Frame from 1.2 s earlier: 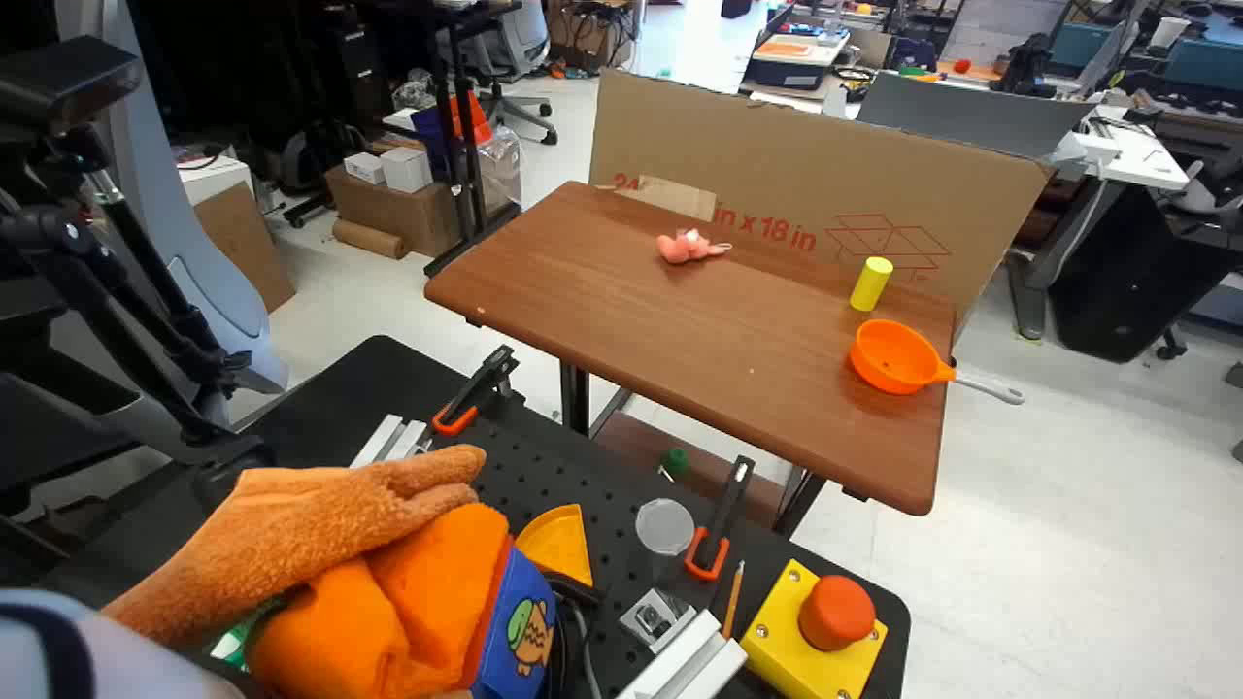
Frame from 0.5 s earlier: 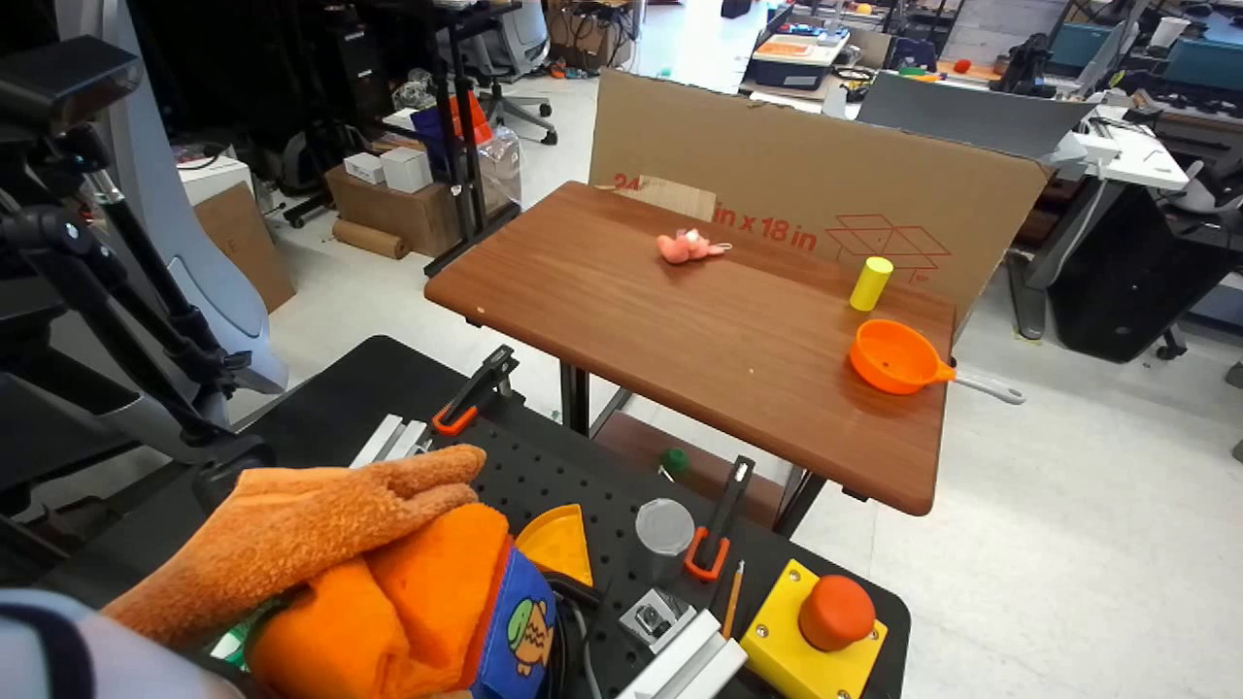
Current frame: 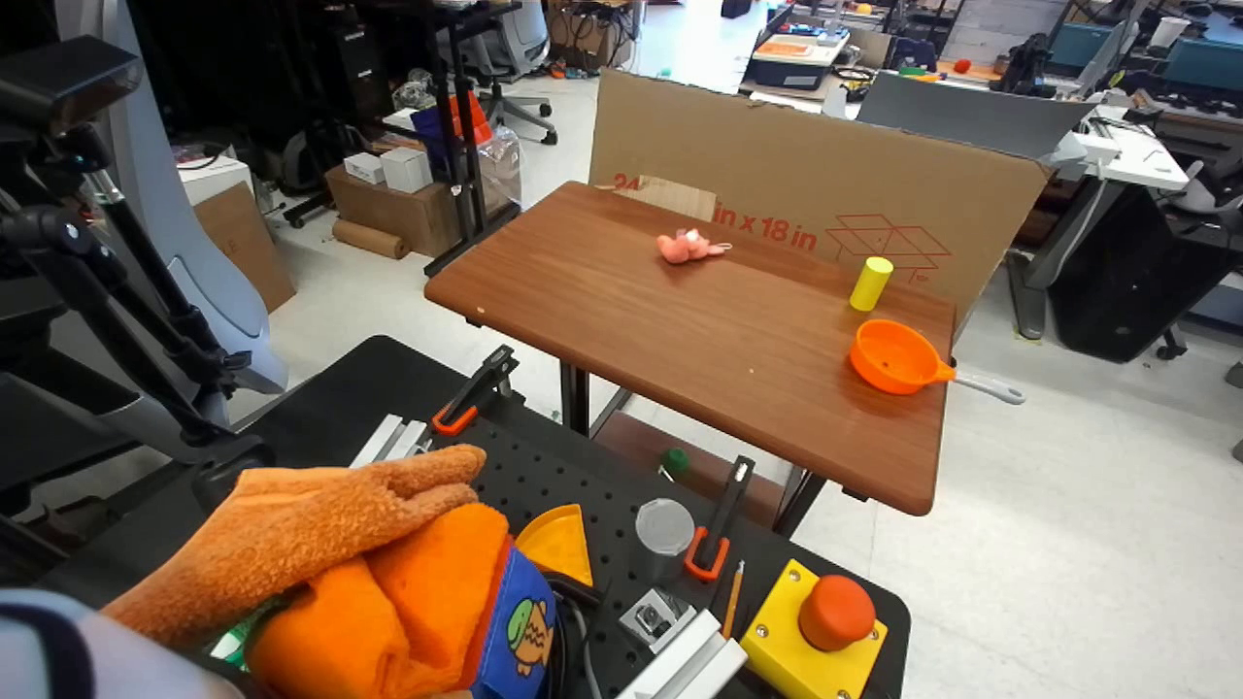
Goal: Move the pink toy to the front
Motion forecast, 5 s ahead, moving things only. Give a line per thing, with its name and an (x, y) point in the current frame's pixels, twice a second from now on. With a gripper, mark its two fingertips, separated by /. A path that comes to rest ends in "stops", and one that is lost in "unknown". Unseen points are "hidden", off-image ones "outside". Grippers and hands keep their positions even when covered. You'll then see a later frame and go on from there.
pink plush toy: (688, 247) (688, 247) (688, 247) (688, 247) (688, 247) (688, 247) (688, 247) (664, 252) (626, 260) (588, 269) (584, 290)
gripper: (735, 13)/outside (735, 13)/outside (719, 13)/outside (703, 71)/(636, 37) (705, 134)/(660, 99) (724, 199)/(684, 171) (720, 255)/(683, 231) (702, 262)/(675, 248) (687, 254)/(676, 250) (602, 262)/(588, 259) (606, 303)/(590, 302)

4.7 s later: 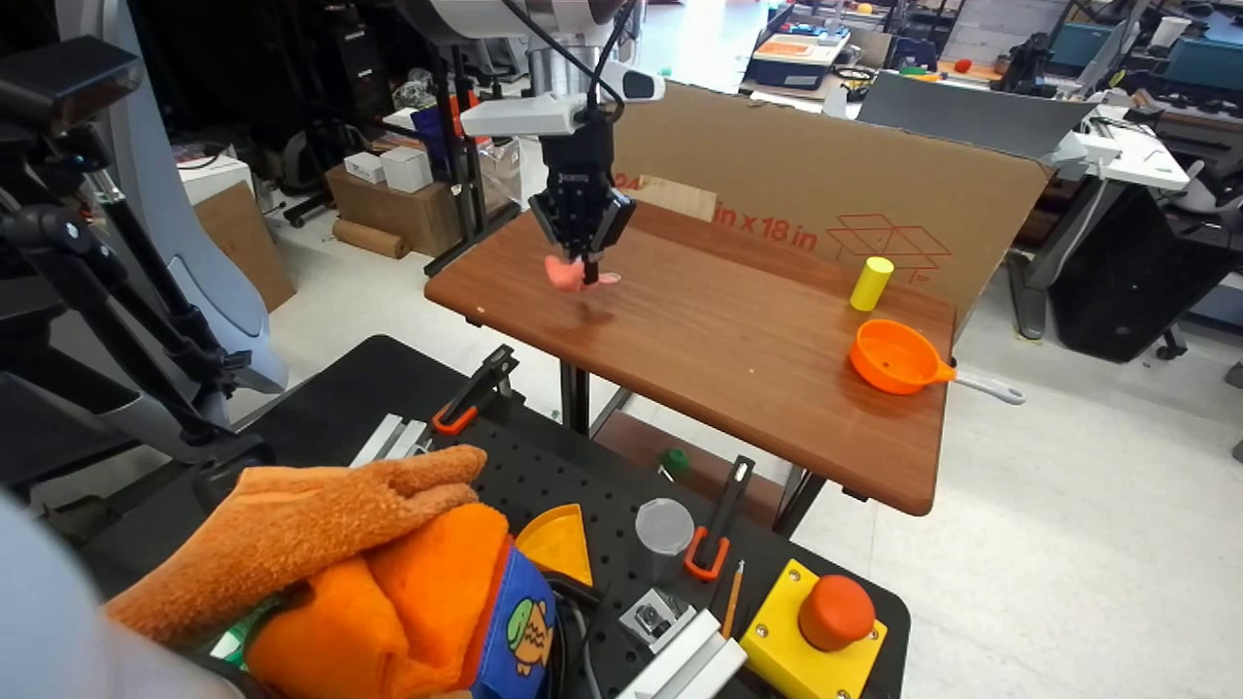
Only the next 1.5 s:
pink plush toy: (575, 272) (588, 299) (596, 315) (596, 315)
gripper: (594, 283)/(579, 280) (614, 305)/(592, 303) (627, 275)/(575, 272) (612, 205)/(541, 203)

